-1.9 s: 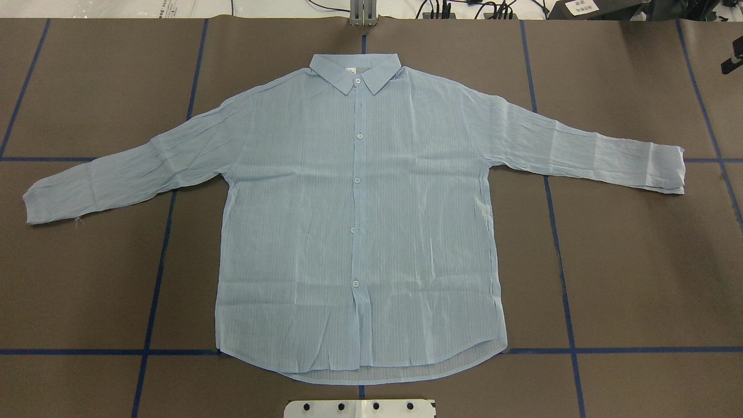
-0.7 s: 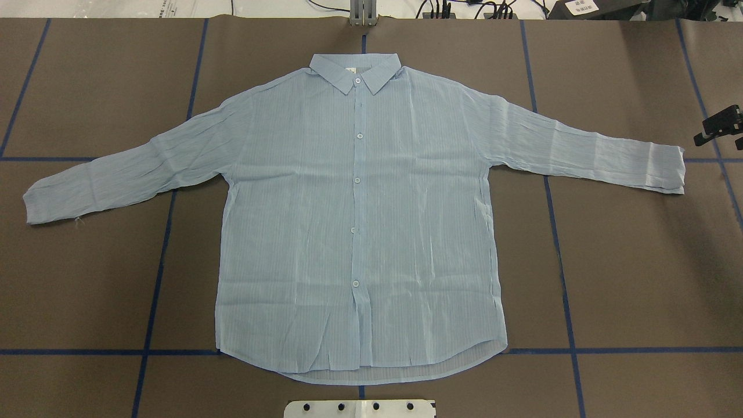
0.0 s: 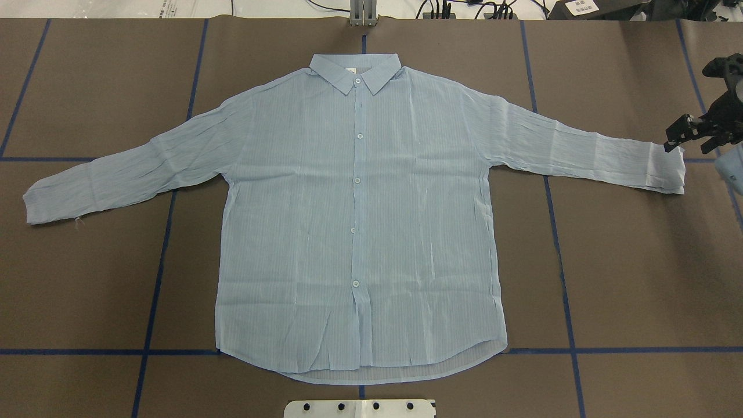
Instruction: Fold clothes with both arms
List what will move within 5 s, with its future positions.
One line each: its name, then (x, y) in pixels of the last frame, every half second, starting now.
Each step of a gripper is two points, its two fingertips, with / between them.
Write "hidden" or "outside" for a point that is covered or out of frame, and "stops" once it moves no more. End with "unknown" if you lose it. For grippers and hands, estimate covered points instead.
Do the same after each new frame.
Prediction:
robot's right gripper: (667, 150)/(701, 151) (663, 148)/(697, 151) (666, 154)/(697, 157) (668, 156)/(690, 158) (670, 150)/(670, 150) (668, 146)/(668, 146) (665, 139)/(693, 145) (667, 130)/(705, 142) (660, 140)/(693, 152) (658, 147)/(687, 157) (659, 148)/(678, 155)

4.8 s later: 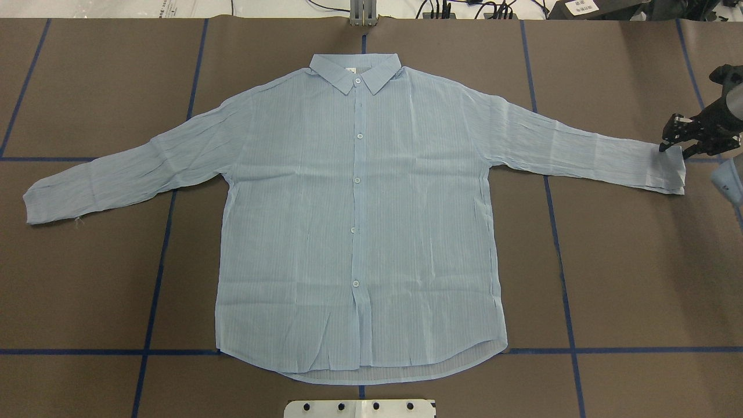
light blue button-up shirt: (356, 212) (356, 212) (356, 212) (353, 213) (344, 215) (334, 219) stops
robot's left gripper: outside outside outside outside outside outside outside outside outside outside/(18, 193) (12, 190)/(37, 196)
robot's right gripper: (660, 149)/(681, 156) (659, 146)/(671, 150) (662, 145)/(663, 145) (633, 132)/(634, 133) (522, 118)/(523, 119) (378, 104)/(379, 105) (305, 117)/(314, 126) (284, 117)/(315, 147) (277, 112)/(309, 147) (296, 119)/(329, 154) (301, 120)/(333, 155)

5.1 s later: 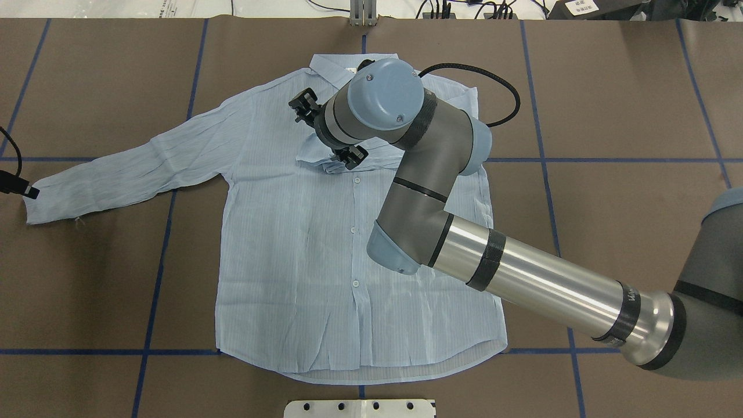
light blue button-up shirt: (332, 219) (332, 219) (332, 219) (334, 219) (342, 220) (354, 223) (359, 226) stops
robot's left gripper: (14, 190)/(39, 195) (22, 188)/(44, 193) (28, 192)/(46, 196) (51, 190)/(51, 190) (132, 145)/(132, 145) (284, 149)/(284, 149) (398, 148)/(398, 148) (411, 149)/(436, 135) (374, 167)/(412, 143) (329, 180)/(363, 158) (318, 182)/(352, 160)
robot's right gripper: (301, 120)/(334, 155) (304, 121)/(336, 155) (305, 121)/(337, 156) (308, 119)/(340, 154) (386, 105)/(418, 138) (442, 107)/(474, 136) (474, 116)/(506, 142) (486, 126)/(518, 151) (477, 182)/(511, 208) (487, 278)/(522, 306) (489, 325)/(525, 351)

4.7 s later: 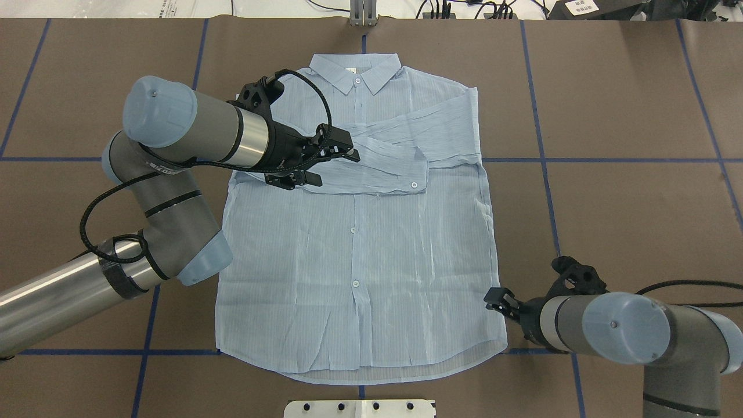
robot's left gripper: (324, 180)/(358, 158) (317, 183)/(351, 161) (315, 184)/(348, 163) (311, 186)/(344, 165) (297, 215)/(329, 197) (270, 262)/(304, 248) (218, 300)/(256, 288) (212, 327)/(245, 317) (215, 344)/(241, 335) (211, 345)/(229, 339) (223, 342)/(223, 342)
robot's right gripper: (489, 300)/(525, 327) (489, 330)/(524, 356) (488, 335)/(512, 352) (501, 334)/(501, 335) (497, 331)/(497, 331) stops

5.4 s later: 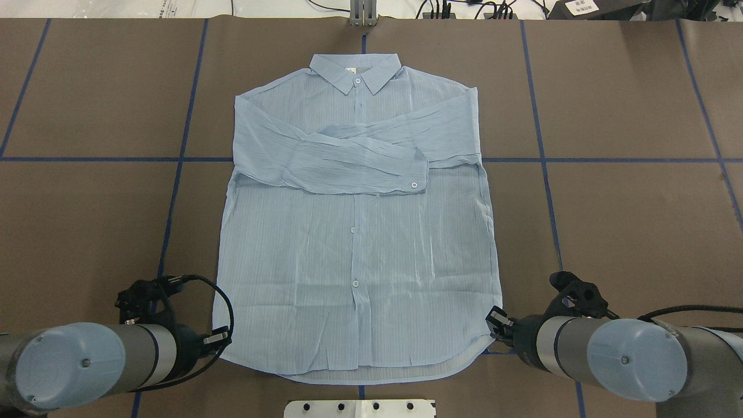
light blue button-up shirt: (359, 226) (359, 231) (358, 213) (355, 173) (355, 156) (356, 150) (356, 145) stops
robot's left gripper: (218, 344)/(218, 344) (213, 346)/(213, 346) (217, 270)/(217, 270) (210, 171)/(210, 171) (216, 125)/(216, 125) (231, 100)/(231, 100) (231, 94)/(231, 94) (230, 97)/(230, 97) (229, 98)/(230, 98) (220, 95)/(242, 87) (215, 96)/(242, 85)
robot's right gripper: (494, 333)/(495, 333) (502, 340)/(502, 340) (513, 280)/(514, 280) (508, 184)/(508, 184) (495, 134)/(495, 134) (485, 101)/(485, 102) (479, 96)/(479, 96) (477, 98)/(477, 98) (471, 94)/(475, 97) (465, 90)/(495, 115) (474, 152)/(503, 180)

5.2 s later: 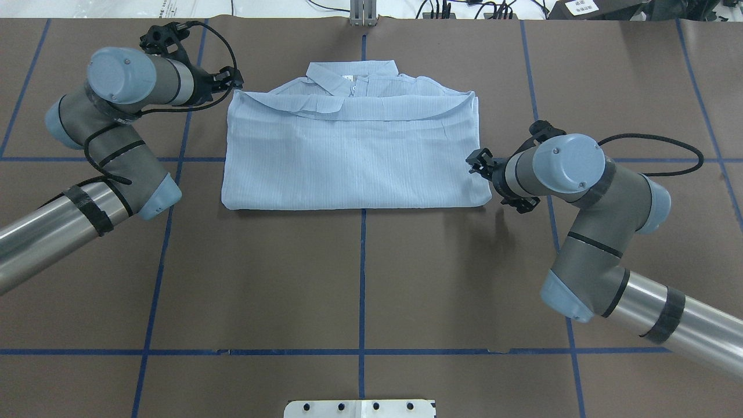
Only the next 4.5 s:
light blue button-up shirt: (355, 143) (355, 143) (363, 151) (372, 161) (409, 226) (432, 286) stops
robot's left gripper: (214, 96)/(241, 85) (214, 96)/(241, 84) (211, 97)/(238, 86) (210, 98)/(237, 87) (217, 104)/(244, 92) (225, 124)/(251, 107) (235, 185)/(261, 163) (265, 235)/(291, 212) (281, 255)/(306, 236) (283, 232)/(290, 227)
robot's right gripper: (474, 170)/(503, 198) (473, 183)/(499, 208) (479, 192)/(481, 195) (492, 219)/(492, 219) (495, 351)/(495, 351) outside (474, 338)/(510, 382) (480, 220)/(510, 263) (482, 205)/(512, 247) (481, 206)/(511, 247)

